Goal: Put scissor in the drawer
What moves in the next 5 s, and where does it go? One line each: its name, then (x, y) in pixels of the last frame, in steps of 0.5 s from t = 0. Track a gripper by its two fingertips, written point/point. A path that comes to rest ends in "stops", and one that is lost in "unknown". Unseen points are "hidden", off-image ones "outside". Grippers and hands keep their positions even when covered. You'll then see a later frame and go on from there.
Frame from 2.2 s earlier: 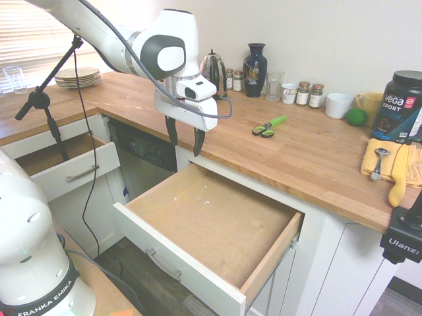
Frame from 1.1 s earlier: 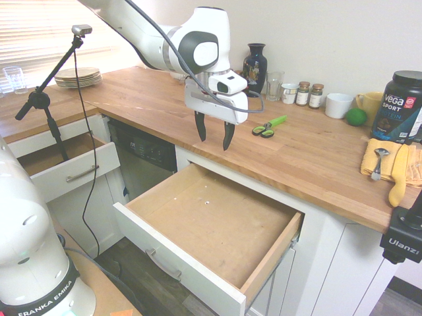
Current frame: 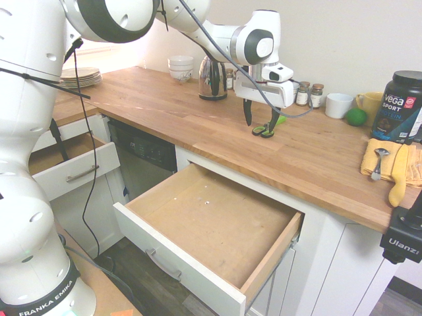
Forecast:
green and black scissors: (268, 127) (268, 127) (268, 127) (268, 127) (268, 127) (268, 127) (268, 127) (268, 127) (268, 126) (267, 125) (263, 110)
gripper: (270, 130)/(251, 124) (276, 127)/(257, 122) (276, 125)/(258, 120) (277, 130)/(259, 125) (277, 130)/(259, 125) (277, 129)/(260, 124) (276, 128)/(259, 123) (274, 128)/(257, 122) (268, 126)/(260, 123) (265, 125)/(262, 124) (265, 115)/(262, 114)

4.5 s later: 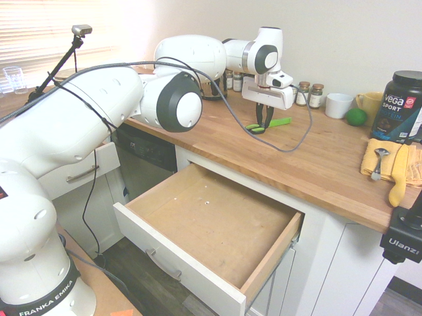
green and black scissors: (267, 125) (263, 110) (259, 95) (255, 80) (255, 72) (253, 65) (249, 57) (242, 67) (225, 88) (201, 122) (197, 168)
gripper: (265, 125)/(262, 124) (265, 115)/(262, 114) (262, 96)/(259, 95) (254, 78)/(250, 77) (254, 71)/(250, 70) (253, 61)/(250, 60) (249, 55)/(245, 54) (242, 63)/(238, 63) (227, 82)/(223, 81) (202, 118)/(198, 116) (184, 181)/(180, 179)

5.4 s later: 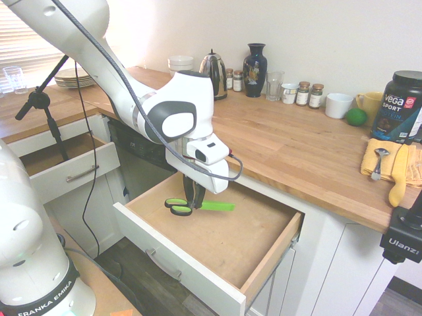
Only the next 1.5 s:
green and black scissors: (197, 206) (197, 228) (198, 238) (198, 240)
gripper: (197, 204)/(193, 201) (196, 224)/(193, 222) (194, 236)/(191, 234) (194, 237)/(191, 235)

